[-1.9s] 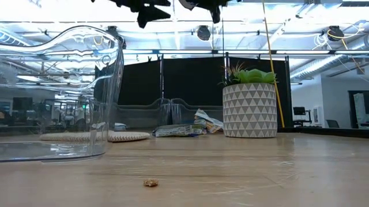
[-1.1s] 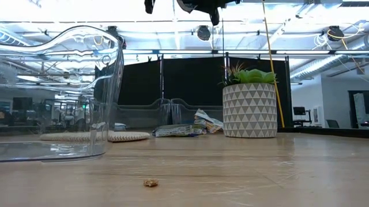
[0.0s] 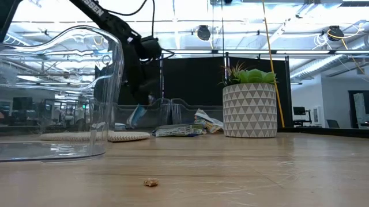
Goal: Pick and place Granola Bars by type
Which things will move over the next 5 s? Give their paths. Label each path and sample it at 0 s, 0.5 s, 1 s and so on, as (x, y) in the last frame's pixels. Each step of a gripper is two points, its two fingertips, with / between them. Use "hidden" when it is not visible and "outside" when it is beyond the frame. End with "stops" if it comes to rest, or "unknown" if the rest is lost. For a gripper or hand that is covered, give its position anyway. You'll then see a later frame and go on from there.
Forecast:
blue granola bar: (137, 116) (140, 126) stops
blue and white granola bar: (179, 131) (179, 131) (179, 131) (179, 131) (179, 131) (179, 131) (178, 121) (170, 74) (146, 97) (139, 119) (138, 124)
robot's left gripper: (147, 108)/(148, 108) (139, 100)/(147, 99) (142, 49)/(149, 40) (143, 37)/(146, 24) (164, 80)/(166, 77) (174, 125)/(176, 126) (172, 131)/(173, 131) (170, 80)/(171, 79) (137, 96)/(138, 96) (133, 121)/(137, 121) (142, 68)/(150, 60)
robot's right gripper: outside (184, 70)/(185, 76) (182, 90)/(182, 91) (188, 93)/(187, 92) (233, 16)/(231, 20) outside outside outside outside outside outside

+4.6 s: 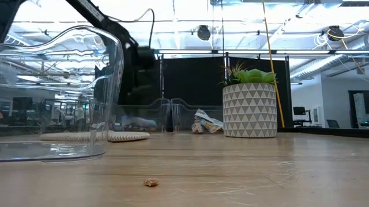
robot's left gripper: (132, 115)/(139, 115) (143, 55)/(150, 43) outside outside outside outside outside outside outside outside outside
robot's right gripper: outside outside outside outside outside (300, 9)/(300, 10) outside outside outside outside outside

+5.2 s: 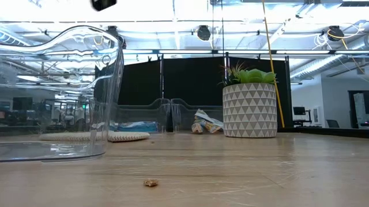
clear plastic bin: (58, 95) (63, 95) (67, 95) (72, 94) (76, 92) stops
torn red granola bar: hidden hidden hidden (71, 92) (62, 127) (49, 137) stops
robot's left gripper: outside (66, 66)/(65, 63) (104, 101)/(104, 98) (132, 77)/(133, 72) (115, 92)/(124, 65) (77, 13)/outside outside outside outside outside outside

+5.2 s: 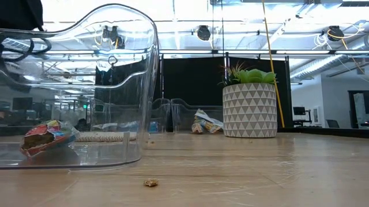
torn red granola bar: (50, 137) (50, 137) (50, 138) (50, 138) (50, 138) (50, 138) (50, 138) (50, 138) (47, 138) (42, 138) (39, 138)
chocolate chip granola bar: hidden hidden hidden hidden hidden hidden (24, 12) (29, 49) (50, 93) (82, 122) (100, 140)
robot's left gripper: outside outside outside outside outside outside (20, 32)/(23, 32) (71, 73)/(73, 72) (80, 101)/(87, 100) (71, 66)/(103, 59) outside

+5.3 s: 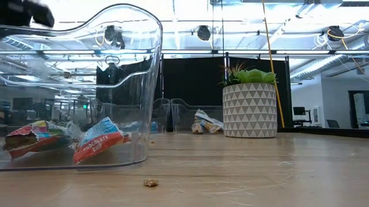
clear plastic bin: (79, 92) (79, 92) (81, 92) (85, 93) (88, 93) (92, 94) (93, 94) (93, 94) (93, 94) (92, 94) (84, 92)
torn red granola bar: (39, 138) (39, 138) (41, 138) (45, 139) (49, 140) (53, 141) (55, 141) (55, 141) (55, 141) (53, 141) (42, 141)
chocolate chip granola bar: (100, 140) (100, 140) (104, 140) (112, 140) (117, 140) (121, 140) (123, 140) (123, 140) (123, 140) (122, 140) (107, 141)
red and blue granola bar: hidden hidden hidden hidden hidden hidden hidden hidden (13, 36) (1, 49) hidden
robot's left gripper: outside outside outside outside outside outside outside (86, 29)/(86, 28) (80, 47)/(81, 47) outside outside

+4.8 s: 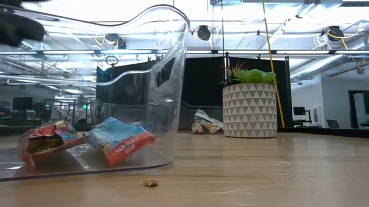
clear plastic bin: (90, 94) (74, 90) (66, 93) stops
torn red granola bar: (50, 141) (30, 139) (22, 135) (18, 135) stops
chocolate chip granola bar: (120, 140) (88, 141) (61, 141) (53, 141) (52, 141) stops
red and blue granola bar: hidden hidden (14, 101) (21, 105) (24, 125) stops
robot's left gripper: outside outside (1, 95)/(6, 95) (18, 81)/(38, 73) (78, 18)/outside outside outside (96, 3)/outside (95, 4)/outside (85, 26)/(66, 4) (83, 48)/(63, 29)
robot's right gripper: outside outside outside outside outside outside outside outside outside/(291, 7) (310, 1)/(293, 18) (309, 23)/(292, 39)

